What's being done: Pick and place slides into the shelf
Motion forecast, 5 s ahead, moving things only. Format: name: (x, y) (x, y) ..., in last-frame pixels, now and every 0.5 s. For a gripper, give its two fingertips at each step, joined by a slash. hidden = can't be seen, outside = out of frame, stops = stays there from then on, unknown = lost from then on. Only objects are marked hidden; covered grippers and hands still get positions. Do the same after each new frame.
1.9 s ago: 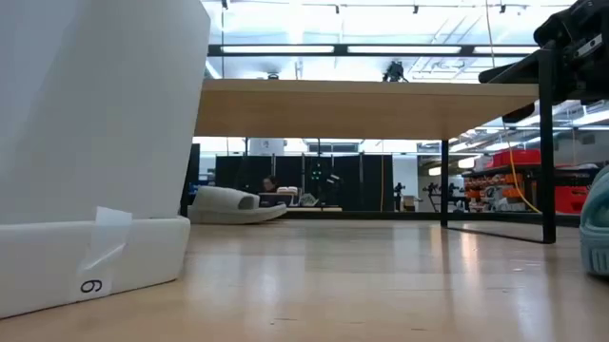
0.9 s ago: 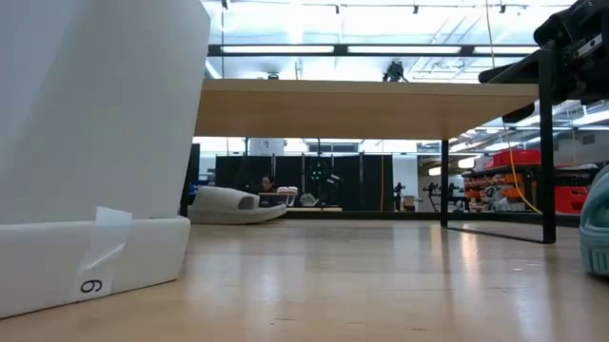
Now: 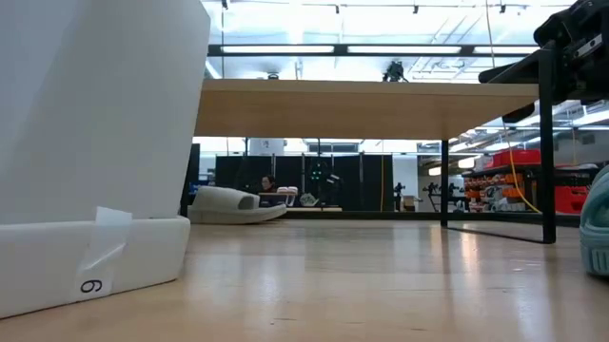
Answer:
right gripper: (480, 77)/(503, 118) (480, 77)/(503, 118) (480, 77)/(503, 118) (480, 77)/(503, 118) (480, 77)/(503, 118) (480, 77)/(503, 118) (480, 77)/(503, 117) (480, 77)/(498, 113) (480, 76)/(494, 109) (478, 78)/(488, 104) (472, 83)/(477, 96)

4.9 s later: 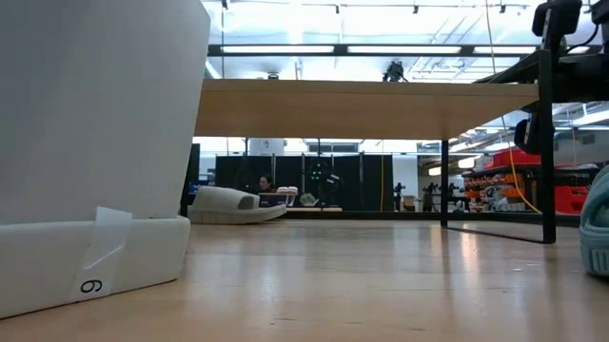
left gripper: outside outside outside outside (230, 26)/(230, 17) (230, 29)/(230, 20) (230, 32)/(230, 24) (230, 34)/(230, 26) (229, 35)/(229, 27) (228, 38)/(228, 29) (227, 42)/(227, 33)

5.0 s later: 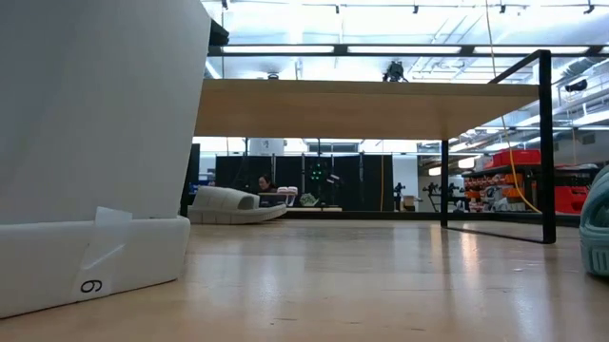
green slide sandal: hidden hidden hidden hidden hidden hidden hidden (481, 6) (402, 24) (383, 8) (368, 11)
right gripper: outside outside outside outside outside outside outside outside (433, 8)/(447, 17) (417, 14)/(411, 8) (414, 13)/(408, 12)

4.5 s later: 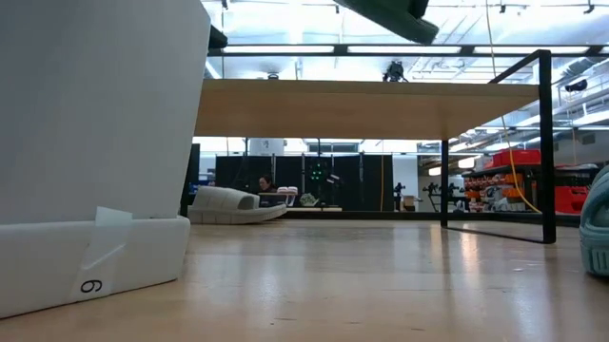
green slide sandal: (383, 8) (368, 11) (354, 14) (341, 20) (336, 20) (336, 20) (336, 19) (336, 19) (350, 24) (367, 30) (385, 36)
left gripper: (226, 45)/(226, 37) (230, 32)/(230, 25) (234, 20)/(234, 12) (251, 19)/(241, 2) (272, 33)/(272, 2) (273, 32)/(279, 3) (269, 26)/(277, 3) (264, 21)/(276, 4) (268, 14)/(274, 3) (273, 6)/(273, 1) (276, 0)/(270, 0)
right gripper: (417, 14)/(411, 8) (414, 13)/(408, 12) (412, 12)/(405, 16) (398, 19)/(393, 19) (393, 20)/(389, 18) (392, 19)/(388, 17) (392, 18)/(387, 16) (391, 16)/(386, 15) (402, 22)/(394, 19) (416, 29)/(403, 24) (429, 35)/(411, 30)

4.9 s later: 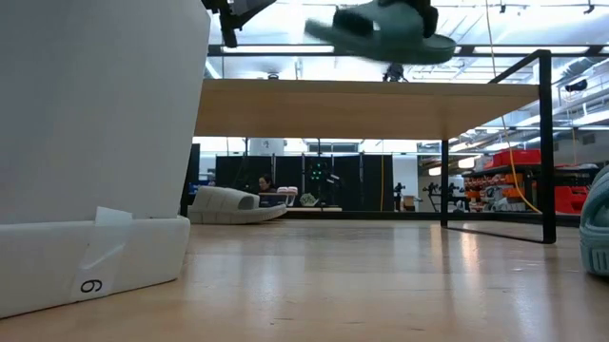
green slide sandal: (381, 35) (404, 39) (428, 44) (433, 44) (439, 44) (460, 46) (478, 48) (523, 33) (518, 33) (512, 32) (502, 32)
wooden shelf with black frame: (338, 125) (338, 125) (338, 125) (338, 125) (338, 125) (338, 125) (339, 125) (381, 120) stops
left gripper: (278, 0)/(271, 0) (271, 0)/(264, 0) stops
right gripper: (427, 34)/(411, 28) (433, 36)/(413, 36) (440, 38)/(415, 43) (436, 39)/(407, 44) (433, 40)/(400, 46) (445, 44)/(412, 49) (457, 48)/(422, 53) (481, 40)/(443, 46) (478, 40)/(440, 46) (475, 40)/(438, 46) (469, 40)/(432, 46)

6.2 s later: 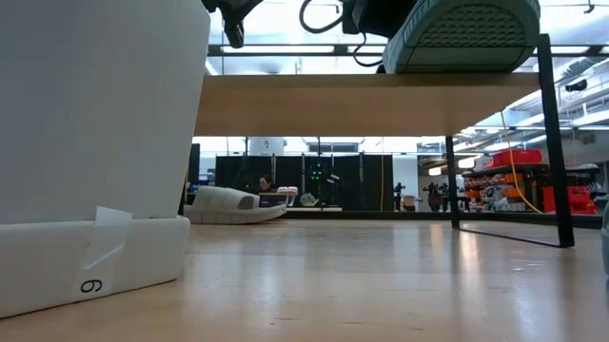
green slide sandal: (460, 33) (429, 47) (429, 52) (421, 54) (420, 53) (414, 47) (402, 42) (391, 36) (410, 37) (430, 38) (445, 39)
wooden shelf with black frame: (349, 121) (317, 129) (314, 131) (315, 131) (317, 130) (320, 130) stops
right gripper: (445, 40)/(409, 46) (426, 46)/(392, 51) (426, 49)/(393, 53) (423, 45)/(392, 48) (431, 36)/(399, 38) (425, 30)/(394, 31) (415, 24)/(384, 25) (404, 19)/(375, 19) (418, 23)/(385, 24) (431, 27)/(395, 28) (442, 30)/(403, 32)

